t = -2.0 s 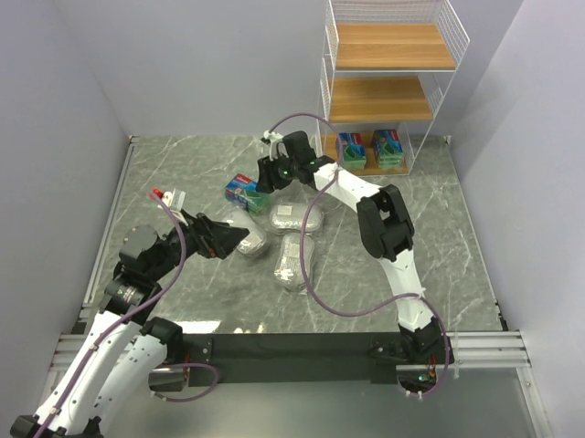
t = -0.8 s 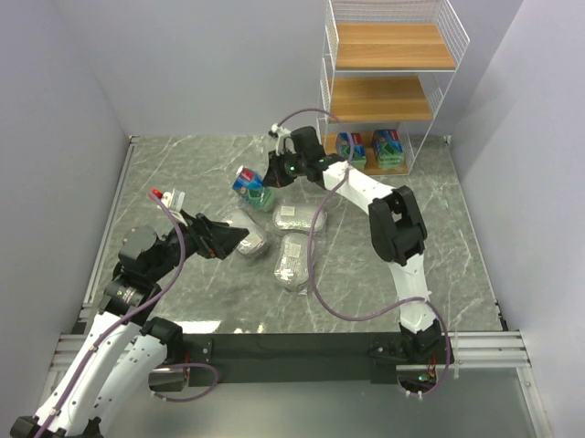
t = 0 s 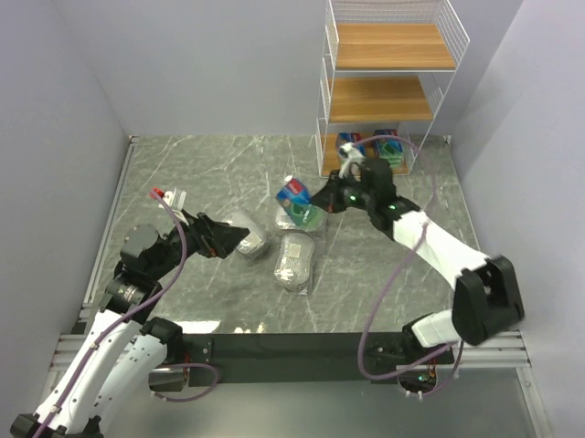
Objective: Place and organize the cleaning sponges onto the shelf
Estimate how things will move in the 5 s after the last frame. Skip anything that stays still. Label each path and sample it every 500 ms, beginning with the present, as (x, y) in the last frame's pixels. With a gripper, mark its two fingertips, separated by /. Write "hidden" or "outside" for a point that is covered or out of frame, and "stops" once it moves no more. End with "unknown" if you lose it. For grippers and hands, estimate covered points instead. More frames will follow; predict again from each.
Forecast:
green sponge pack with blue label: (300, 204) (321, 210) (336, 214) stops
green sponge pack with blue label: (351, 151) (351, 151) (351, 151) (351, 151) (351, 151) (351, 151) (351, 150) (351, 148) (354, 148) (370, 151) (374, 150)
robot's right gripper: (311, 200)/(311, 200) (349, 206)/(349, 206) (344, 212)/(355, 215) (354, 164)/(369, 169) (350, 158)/(359, 168) (351, 156)/(355, 169) (351, 154)/(353, 168) (353, 156)/(354, 166) (355, 159)/(355, 159) (375, 163)/(375, 163) (379, 158)/(378, 161)

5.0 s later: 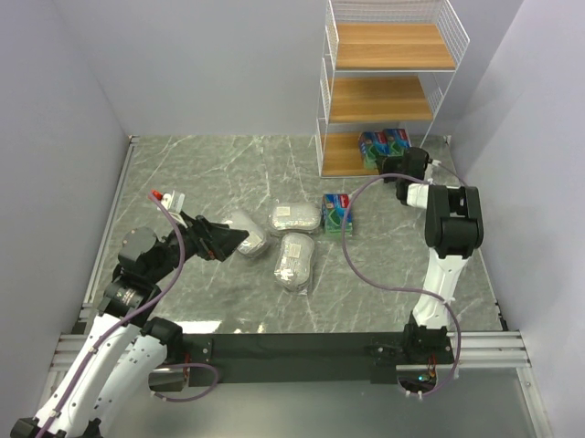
green sponge pack with blue label: (337, 214) (337, 214) (337, 214) (337, 214) (337, 214) (334, 211) (340, 209) (349, 174) (347, 154) (344, 149) (346, 150)
robot's right gripper: (379, 157)/(378, 161) (379, 155)/(378, 165) (375, 175)/(376, 189) (348, 211)/(352, 230) (337, 217)/(340, 235) (336, 225)/(336, 228) (340, 224)/(340, 224) (351, 184)/(351, 184) (344, 160)/(344, 160) (343, 159)/(343, 159) (343, 157)/(344, 165)

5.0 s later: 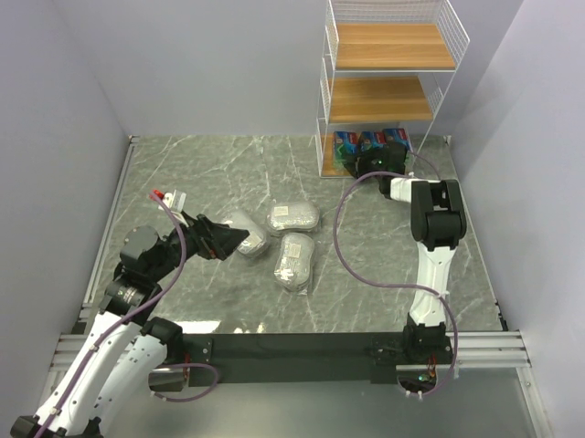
silver sponge pack in clear wrap: (294, 261) (294, 261) (294, 261) (294, 261) (294, 261) (296, 258) (326, 245) (333, 220) (314, 213) stops
silver sponge pack in clear wrap: (293, 217) (293, 217) (293, 217) (293, 217) (293, 217) (293, 216) (292, 214) (289, 213) (268, 206) stops
robot's right gripper: (343, 156)/(344, 164) (346, 161)/(346, 171) (359, 165)/(360, 175) (321, 234)/(329, 238) (304, 265)/(315, 267) (302, 265)/(302, 265) (341, 253)/(341, 253) (343, 224)/(343, 224) (325, 202)/(329, 201) (324, 218)/(352, 220) (314, 219)/(332, 239)

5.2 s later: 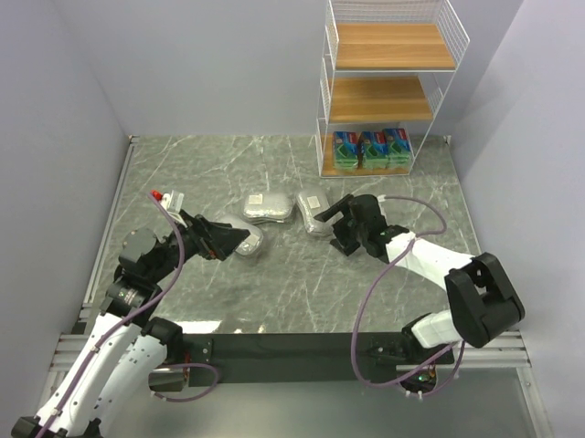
silver sponge pack in clear wrap: (314, 213) (317, 211) (329, 203) (369, 174) (391, 138) (401, 111) (408, 93) stops
robot's right gripper: (317, 217)/(331, 241) (318, 223)/(325, 240) (330, 231)/(330, 231) (377, 200)/(377, 200) (393, 163)/(393, 163) (401, 123)/(401, 123) (407, 110)/(407, 110) (410, 106)/(410, 113) (412, 99)/(412, 112) (409, 116)/(409, 137) (357, 168)/(367, 183)

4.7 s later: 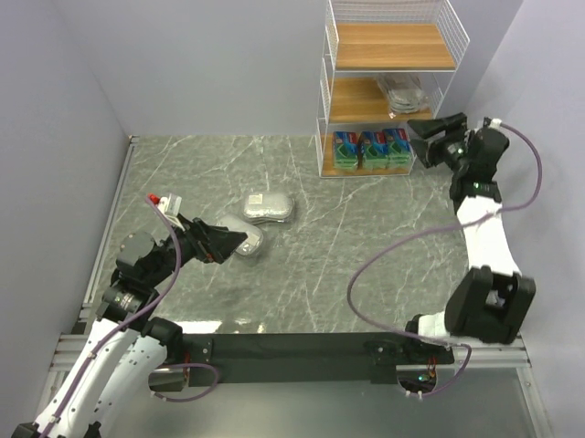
silver sponge pack in clear wrap: (268, 206) (268, 206) (268, 206) (267, 206) (264, 206) (292, 214) (321, 192) (353, 157) (377, 121) (360, 106) (353, 90)
robot's right gripper: (408, 123)/(410, 142) (320, 187)/(335, 197) (288, 199)/(307, 202) (282, 202)/(300, 205) (284, 204)/(288, 204) (314, 213)/(316, 215) (343, 198)/(343, 200) (384, 168)/(384, 169) (401, 132)/(401, 134) (378, 120)/(377, 122) (366, 98)/(366, 100)

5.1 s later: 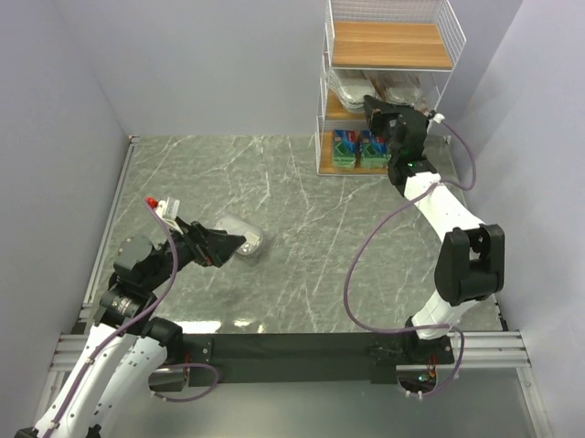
robot's right gripper: (366, 98)/(366, 100) (367, 106)/(366, 108) (369, 108)/(369, 109) (357, 100)/(357, 100) (356, 100)/(356, 100) (355, 80)/(352, 103) (372, 108)/(367, 132) (346, 179)/(356, 197) (280, 230)/(299, 241) (255, 241)/(276, 255) (252, 241)/(261, 250)

